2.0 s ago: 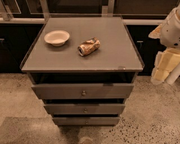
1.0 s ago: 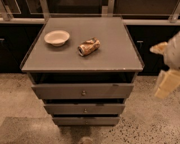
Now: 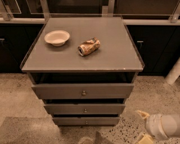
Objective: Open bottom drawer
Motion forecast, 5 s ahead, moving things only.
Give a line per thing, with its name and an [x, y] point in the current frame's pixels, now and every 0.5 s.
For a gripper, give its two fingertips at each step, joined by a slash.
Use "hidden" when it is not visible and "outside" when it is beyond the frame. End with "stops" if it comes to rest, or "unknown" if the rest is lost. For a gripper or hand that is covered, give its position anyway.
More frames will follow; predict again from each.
robot gripper with yellow fingers: [136, 111]/[132, 143] [131, 112]/[126, 143] [125, 113]/[120, 143] [118, 113]/[113, 140] [115, 113]/[109, 138] [114, 115]/[107, 138] [111, 117]/[102, 136] [110, 118]/[100, 136] [110, 119]/[100, 137] [110, 118]/[98, 133] [110, 114]/[98, 127]

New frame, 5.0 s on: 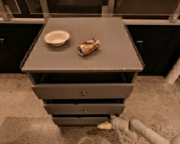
gray wooden drawer with knob: [86, 120] [86, 120] [86, 120] [86, 120] [86, 121] [86, 121] [86, 123] [86, 124] [86, 124] [86, 125] [86, 126]
robot gripper with yellow fingers: [110, 114]/[98, 127] [109, 114]/[97, 126] [109, 113]/[97, 124] [108, 113]/[97, 124] [107, 114]/[97, 125] [107, 115]/[96, 127] [106, 119]/[97, 131] [107, 120]/[100, 134] [108, 121]/[101, 136] [109, 123]/[103, 137] [109, 125]/[103, 139]

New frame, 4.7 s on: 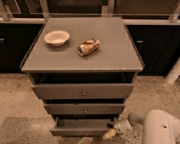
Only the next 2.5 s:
gray wooden drawer with knob: [86, 126] [86, 127] [86, 128] stops
robot gripper with yellow fingers: [110, 124]/[103, 138] [109, 126]/[103, 139] [109, 128]/[103, 141] [110, 130]/[104, 142] [115, 130]/[109, 143] [118, 130]/[112, 143]

